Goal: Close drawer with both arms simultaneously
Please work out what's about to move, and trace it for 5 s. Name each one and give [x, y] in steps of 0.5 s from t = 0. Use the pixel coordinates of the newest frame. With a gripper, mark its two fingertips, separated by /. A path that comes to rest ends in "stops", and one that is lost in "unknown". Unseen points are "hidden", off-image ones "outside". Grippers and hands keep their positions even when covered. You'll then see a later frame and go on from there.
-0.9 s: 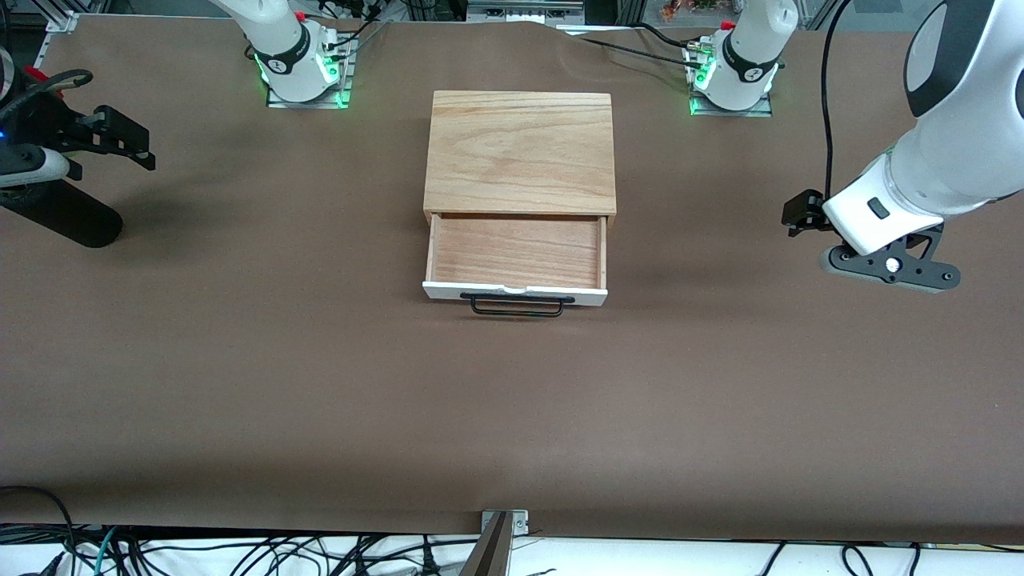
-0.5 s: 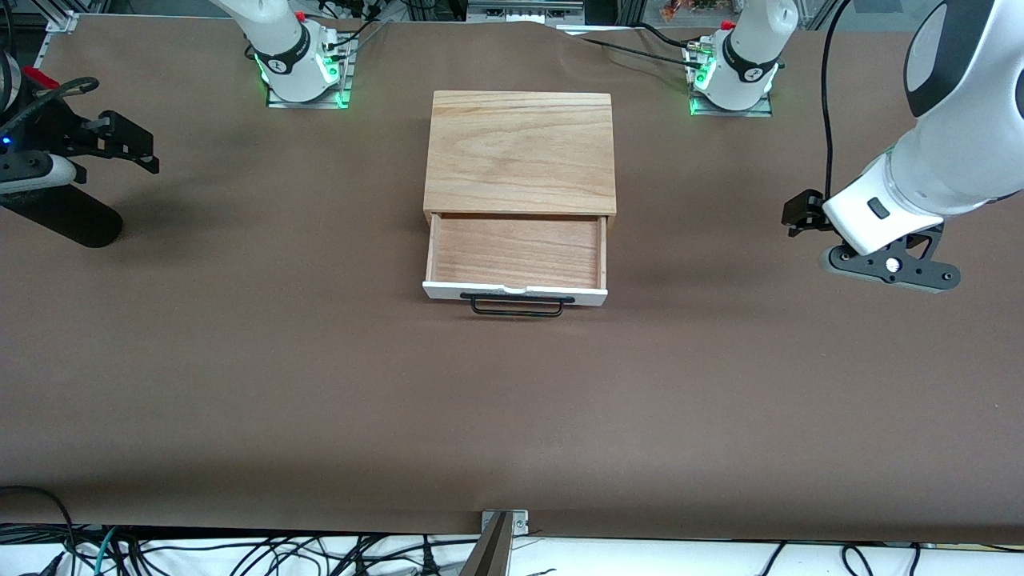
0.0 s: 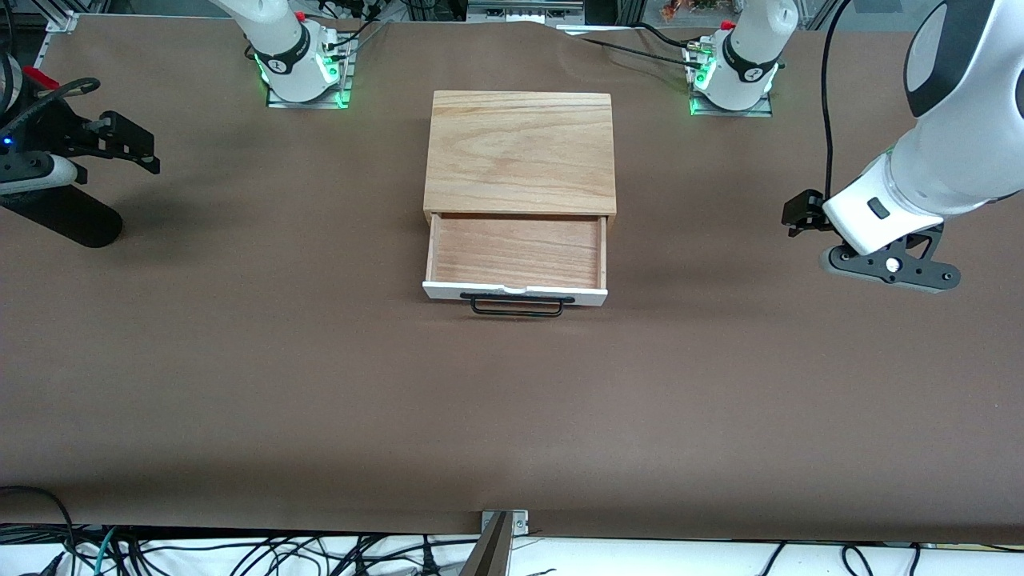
robot's left gripper: [793, 230]/[860, 242] [793, 230]/[860, 242] [793, 230]/[860, 242] [793, 230]/[860, 242] [793, 230]/[860, 242] [793, 230]/[860, 242] [793, 230]/[860, 242] [790, 229]/[856, 241] [703, 260]/[752, 271] [555, 292]/[594, 300] [537, 306]/[575, 312]
robot's right gripper: [88, 177]/[154, 168] [93, 176]/[158, 166] [103, 176]/[167, 165] [108, 177]/[170, 166] [118, 181]/[179, 169] [222, 239]/[268, 224] [347, 286]/[389, 270] [423, 297]/[461, 285] [436, 298]/[471, 290] stops

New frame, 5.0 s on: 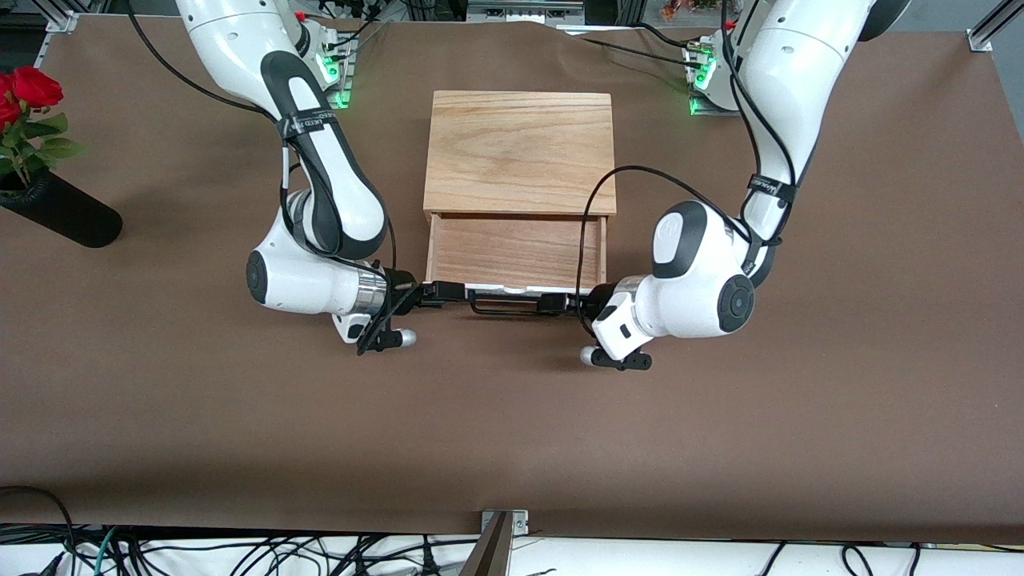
white-fronted wooden drawer: [517, 248] [517, 246] [517, 233] [517, 215] [518, 192] [518, 182] stops
robot's left gripper: [538, 304]/[576, 310] [533, 303]/[570, 308] [535, 288]/[572, 294] [538, 270]/[575, 276] [543, 246]/[580, 253] [551, 237]/[588, 243] [554, 226]/[591, 233] [564, 224]/[601, 231] [636, 228]/[681, 239] [773, 222]/[837, 225] [823, 196]/[886, 196]
robot's right gripper: [441, 303]/[473, 298] [441, 303]/[472, 297] [439, 289]/[470, 283] [439, 272]/[470, 266] [441, 251]/[472, 244] [442, 242]/[473, 234] [443, 232]/[474, 224] [438, 234]/[469, 225] [329, 278]/[368, 267] [222, 240]/[274, 225] [132, 213]/[197, 203]

